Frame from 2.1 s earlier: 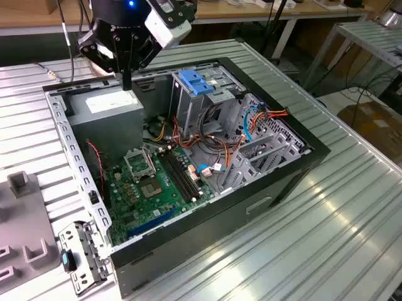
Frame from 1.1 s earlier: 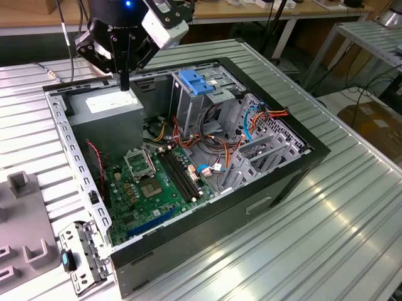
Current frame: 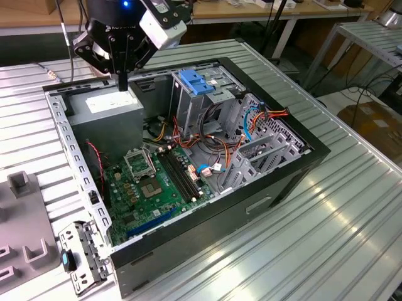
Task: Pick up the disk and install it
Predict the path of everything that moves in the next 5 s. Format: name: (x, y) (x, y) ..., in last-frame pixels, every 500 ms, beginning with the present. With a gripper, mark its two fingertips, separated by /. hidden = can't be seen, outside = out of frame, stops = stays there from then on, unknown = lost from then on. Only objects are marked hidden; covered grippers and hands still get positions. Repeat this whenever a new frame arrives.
gripper: (124, 91)/(124, 91) (123, 91)/(123, 91) (121, 92)/(121, 92) (120, 92)/(120, 92) (120, 92)/(120, 92) (120, 92)/(119, 92) (119, 92)/(119, 92) (118, 92)/(118, 92) (116, 93)/(115, 93) stops

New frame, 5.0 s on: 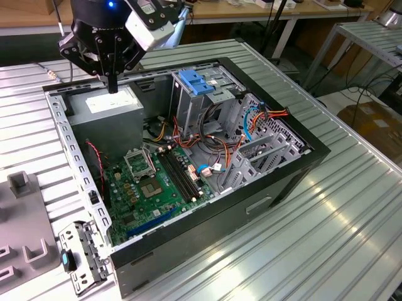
gripper: (115, 93)/(114, 93) (113, 93)/(113, 93) (109, 94)/(109, 94) (103, 95)/(102, 95) (98, 95)/(98, 95) (95, 95)/(95, 95) (90, 94)/(90, 94) (86, 93)/(86, 93) (80, 92)/(80, 92) (69, 93)/(69, 93) (46, 96)/(45, 96)

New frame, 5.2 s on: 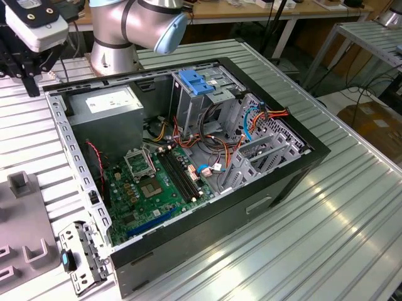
gripper: (41, 97)/(40, 97) (29, 99)/(29, 99) (29, 99)/(28, 99) (28, 99)/(28, 99) (26, 100)/(26, 100) (20, 101)/(20, 101) (8, 103)/(8, 103) outside outside outside outside

